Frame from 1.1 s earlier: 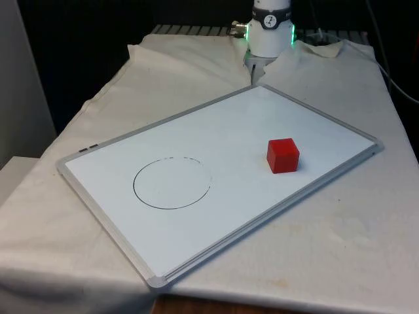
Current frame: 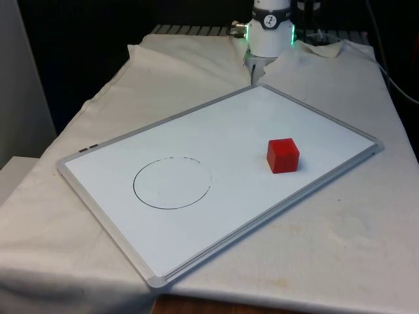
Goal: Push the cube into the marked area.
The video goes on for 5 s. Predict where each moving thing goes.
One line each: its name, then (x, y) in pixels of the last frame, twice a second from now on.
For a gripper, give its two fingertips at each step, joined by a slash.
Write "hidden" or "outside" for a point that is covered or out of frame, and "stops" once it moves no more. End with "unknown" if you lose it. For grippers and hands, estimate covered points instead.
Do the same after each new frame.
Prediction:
red cube: (283, 156) (283, 156) (283, 156) (283, 156) (283, 156) (282, 156) (280, 156) (279, 156) (275, 157) (265, 159) (255, 164)
black robot gripper: (306, 22)/(310, 22) (331, 52)/(335, 52) (355, 82)/(360, 82) (349, 109)/(354, 109) (333, 136)/(338, 136) (319, 153)/(323, 153) (312, 161)/(316, 161) (305, 160)/(309, 160) (296, 154)/(300, 155) (280, 157)/(283, 158) (270, 165)/(274, 166)

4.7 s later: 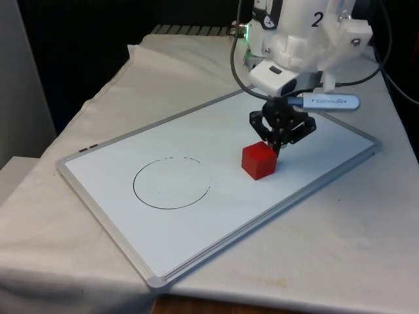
red cube: (259, 160) (252, 166) (236, 167) (218, 164) (203, 161) (193, 165) (185, 170) stops
black robot gripper: (272, 158)/(276, 158) (269, 171)/(273, 171) (250, 172)/(254, 173) (233, 166)/(237, 167) (216, 160)/(220, 162) (201, 157)/(205, 158) (189, 156)/(192, 157) (185, 149)/(189, 150) (192, 149)/(196, 150) (200, 142)/(204, 143) (206, 124)/(210, 125)

